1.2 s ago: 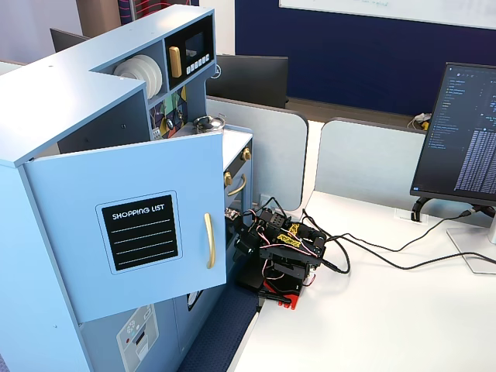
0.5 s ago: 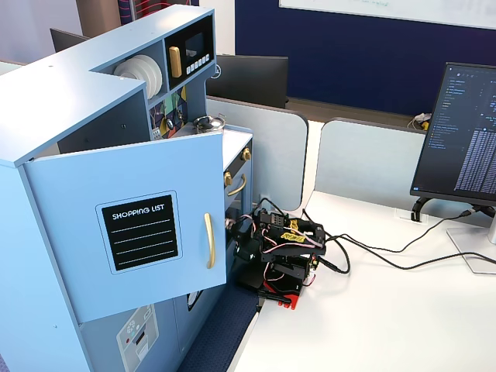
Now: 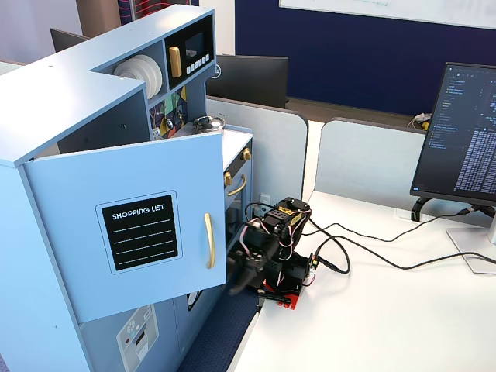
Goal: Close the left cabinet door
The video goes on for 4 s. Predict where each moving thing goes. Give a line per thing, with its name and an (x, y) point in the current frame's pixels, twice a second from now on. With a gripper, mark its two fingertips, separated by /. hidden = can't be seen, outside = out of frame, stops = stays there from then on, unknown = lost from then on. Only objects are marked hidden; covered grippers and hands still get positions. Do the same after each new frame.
blue cabinet door with shopping list: (137, 223) (137, 223) (137, 223) (124, 215) (110, 206) (102, 201) stops
black robot gripper: (224, 288)/(231, 295) (228, 307)/(239, 312) (224, 323)/(235, 329) (196, 287)/(204, 295) (167, 252)/(173, 261) (161, 234)/(165, 244) (189, 243)/(192, 250) (217, 252)/(219, 257) (233, 258)/(236, 260)

